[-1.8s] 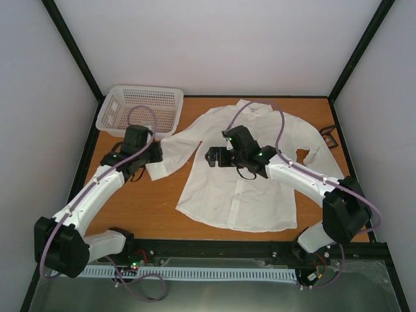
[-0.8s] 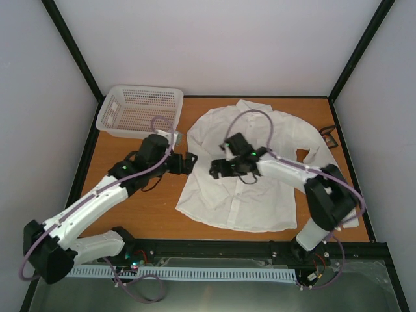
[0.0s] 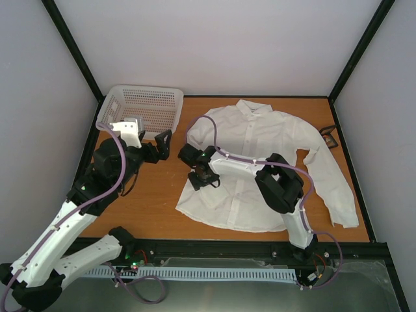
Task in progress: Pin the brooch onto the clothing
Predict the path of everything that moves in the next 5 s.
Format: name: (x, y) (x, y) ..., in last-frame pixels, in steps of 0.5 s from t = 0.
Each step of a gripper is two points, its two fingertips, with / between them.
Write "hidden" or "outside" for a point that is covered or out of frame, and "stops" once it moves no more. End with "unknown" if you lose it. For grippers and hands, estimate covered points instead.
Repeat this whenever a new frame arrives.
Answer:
robot's left gripper: (143, 129)/(170, 131) (140, 129)/(167, 130) (146, 135)/(172, 137) (185, 155)/(204, 156) (197, 139)/(212, 133) (208, 128)/(221, 122) (206, 125)/(220, 119) (207, 126)/(220, 119) (221, 107)/(228, 102) (208, 85)/(223, 84) (186, 130)/(203, 129)
robot's right gripper: (196, 185)/(207, 180) (198, 181)/(198, 181) (222, 169)/(222, 169) (239, 182)/(240, 182) (249, 188)/(250, 188) (244, 187)/(246, 188) (240, 184)/(242, 184) (240, 183)/(241, 184) (228, 190)/(230, 191) (233, 167)/(244, 169) (241, 190)/(254, 189)

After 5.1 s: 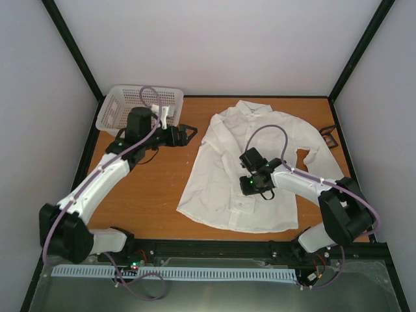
white button-up shirt: (259, 168) (259, 168) (259, 168) (259, 168) (252, 167) (248, 167) (248, 167) (256, 176) stops
robot's left gripper: (179, 130)/(197, 131) (149, 124)/(172, 128) (150, 126)/(172, 130) (149, 126)/(172, 131) (134, 117)/(160, 121) (139, 121)/(164, 125) (152, 131)/(175, 133) (151, 150)/(173, 145) (144, 170)/(165, 166) (159, 173)/(160, 173) (158, 145)/(159, 145)
robot's right gripper: (244, 189)/(250, 188) (198, 165)/(203, 164) (243, 192)/(256, 189) (242, 185)/(242, 185) (137, 159)/(138, 159) (176, 164)/(196, 160) (186, 193)/(206, 187) (212, 213)/(232, 207) (204, 189)/(225, 183) (206, 189)/(226, 183) (210, 181)/(231, 177)

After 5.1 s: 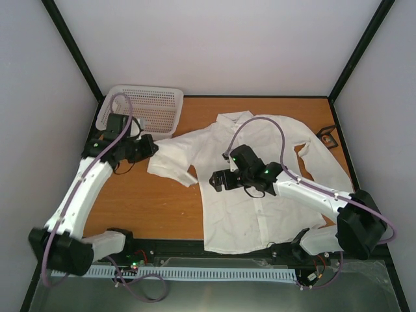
white button-up shirt: (256, 177) (256, 177) (256, 177) (254, 177) (250, 177) (249, 177) (246, 176) (240, 171) (231, 166) (226, 164) (227, 165)
robot's left gripper: (156, 148)/(156, 148) (151, 163)/(151, 163) (149, 161)/(152, 159) (106, 123)/(130, 113) (106, 132)/(131, 121) (158, 137)/(175, 134) (198, 135)/(210, 135) (201, 133)/(212, 133) (185, 124)/(202, 123) (213, 128)/(230, 132) (194, 184)/(212, 187)
robot's right gripper: (210, 181)/(231, 177) (186, 187)/(204, 180) (171, 194)/(176, 191) (117, 175)/(118, 175) (124, 183)/(140, 173) (203, 180)/(222, 175) (223, 190)/(243, 188) (220, 194)/(240, 193) (220, 180)/(240, 180) (250, 170)/(271, 175) (263, 178)/(282, 189)

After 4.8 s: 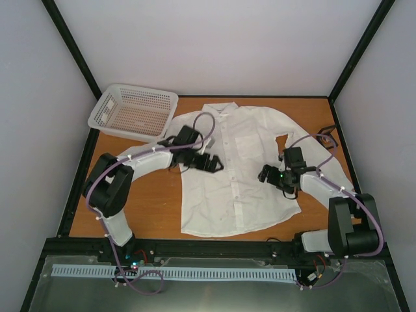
black-framed brooch case: (328, 136) (328, 136) (328, 136) (327, 136) (326, 135) (326, 130) (324, 125) (323, 120) hidden (322, 116) hidden
robot's left gripper: (206, 164)/(223, 168) (196, 172)/(214, 176) (198, 133)/(218, 142) (196, 142)/(215, 152) stops
robot's right gripper: (259, 177)/(279, 185) (268, 170)/(288, 180) (316, 125)/(337, 139) (321, 123)/(335, 134) (322, 127)/(330, 133) (322, 122)/(325, 124) (322, 110)/(323, 111) (316, 105)/(322, 111) (284, 94)/(303, 101) (270, 116)/(289, 123) (279, 112)/(298, 118)

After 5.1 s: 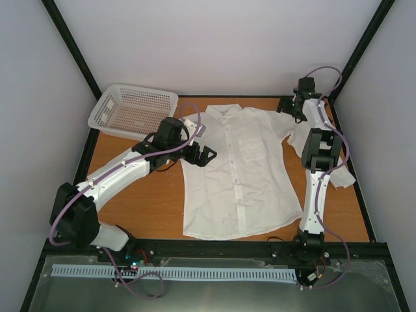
robot's right gripper: (277, 110)/(296, 116) (281, 125)/(299, 134) (300, 144)/(317, 158) (292, 136)/(310, 148) (260, 148)/(278, 156) (263, 166)/(280, 177) (311, 117)/(333, 126) (325, 126)/(336, 130) (332, 115)/(336, 118) (329, 111)/(333, 114) (325, 116)/(329, 119)

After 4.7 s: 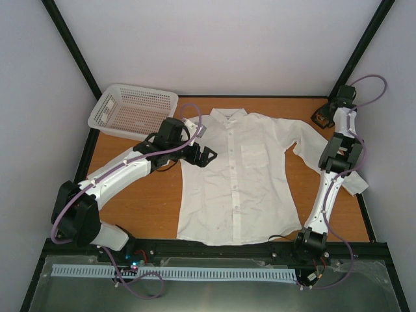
robot's right gripper: (327, 115)/(331, 117) (324, 117)/(328, 119) (323, 119)/(327, 122) (318, 120)/(326, 123) (315, 116)/(323, 118) (310, 117)/(320, 119) (310, 117)/(321, 119) (309, 116)/(319, 118) stops

